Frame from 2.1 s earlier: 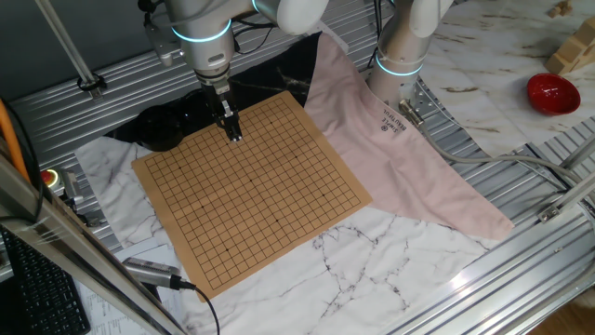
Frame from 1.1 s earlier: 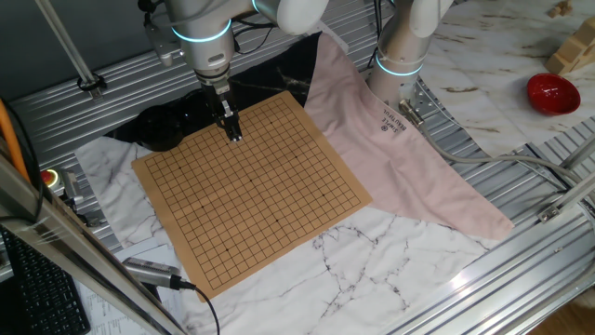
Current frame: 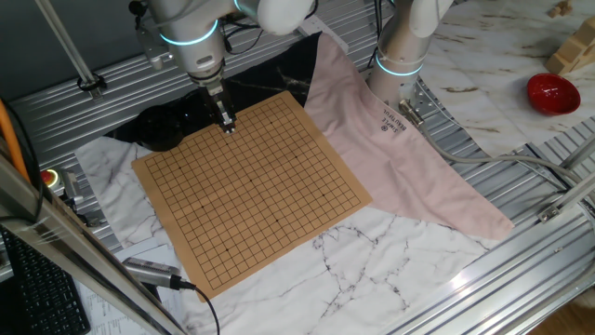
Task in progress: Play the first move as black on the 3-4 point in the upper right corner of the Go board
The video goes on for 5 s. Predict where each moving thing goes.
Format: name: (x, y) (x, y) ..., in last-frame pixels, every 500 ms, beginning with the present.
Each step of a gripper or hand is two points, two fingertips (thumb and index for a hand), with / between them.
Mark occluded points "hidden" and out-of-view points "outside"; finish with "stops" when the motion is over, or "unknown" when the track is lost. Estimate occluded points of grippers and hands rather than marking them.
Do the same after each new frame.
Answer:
gripper: (230, 132)/(226, 124) (227, 128)/(227, 128) (225, 117)/(225, 117) (208, 108)/(208, 108) (202, 117)/(202, 117) (193, 116)/(193, 116) (187, 110)/(187, 110) (186, 110)/(186, 110) stops

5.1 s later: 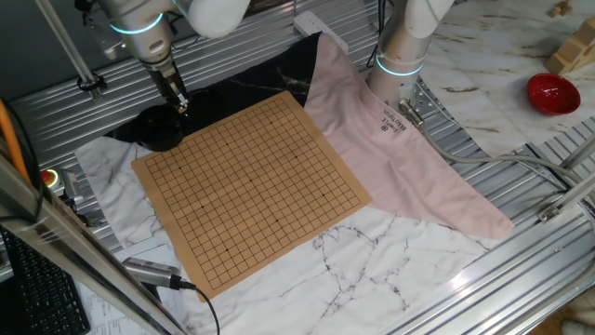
gripper: (182, 109)/(182, 109) (182, 110)/(182, 110) (181, 109)/(181, 109) (172, 104)/(172, 104) (161, 113)/(161, 113) (162, 117)/(162, 117) (164, 120)/(164, 120) (165, 121)/(165, 121) stops

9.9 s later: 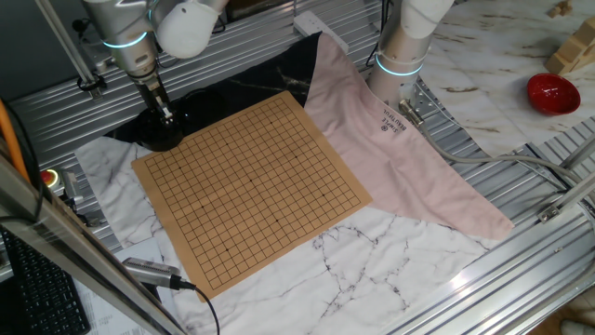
gripper: (170, 126)/(169, 125) (168, 125)/(168, 125) (170, 129)/(167, 125) (171, 131)/(168, 126) (172, 131)/(169, 127) (171, 129)/(171, 129) (165, 120)/(165, 120) (160, 121)/(160, 121) (163, 127)/(159, 123) (160, 130)/(156, 126) (160, 134)/(157, 130)

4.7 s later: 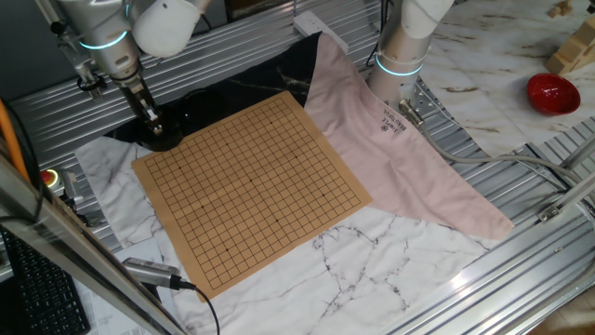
black Go stone: (161, 137) (161, 137) (161, 137) (161, 137) (160, 136) (158, 134) (156, 129) (155, 127) (154, 133) (153, 143) (152, 149)
wooden block: (560, 64) (559, 64) (559, 64) (559, 63) (559, 62) (559, 62) (545, 64) (534, 69) stops
wooden block: (572, 50) (567, 49) (560, 48) (544, 48) (530, 47) (528, 47) (521, 54) (508, 61) stops
wooden block: (589, 31) (580, 28) (570, 27) (554, 30) (540, 32) (538, 32) (517, 35) (499, 36) stops
wooden block: (587, 51) (585, 48) (580, 44) (567, 41) (555, 38) (553, 39) (531, 28) (516, 24) stops
human hand: outside outside outside outside (545, 44)/(542, 27) (567, 32)/(559, 32) (549, 30)/(542, 32) (531, 35)/(524, 35) (550, 39)/(541, 40) outside outside
gripper: (159, 132)/(156, 128) (161, 136)/(158, 131) (162, 137)/(159, 133) (163, 138)/(159, 134) (162, 138)/(160, 135) (158, 132)/(158, 131) (155, 127)/(155, 127) (154, 124)/(153, 123) (154, 132)/(153, 131) (154, 143)/(154, 142) (156, 148)/(155, 147)

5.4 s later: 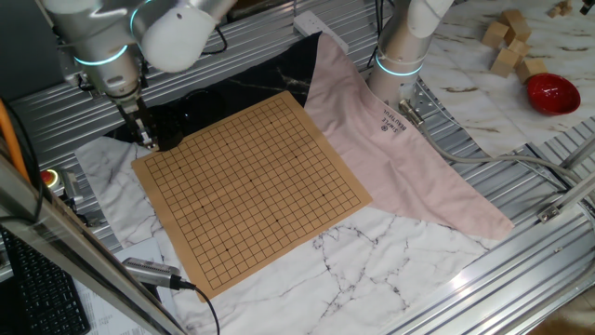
black Go stone: (153, 149) (154, 150) (155, 150) (160, 149) (159, 152) (161, 158) (167, 162) (169, 168) stops
gripper: (156, 148)/(155, 147) (156, 148)/(155, 147) (155, 148)/(155, 147) (158, 147)/(158, 146) (160, 150)/(160, 149) (162, 160)/(162, 159) (168, 161)/(168, 160) (171, 166)/(170, 165) (173, 171)/(173, 170) stops

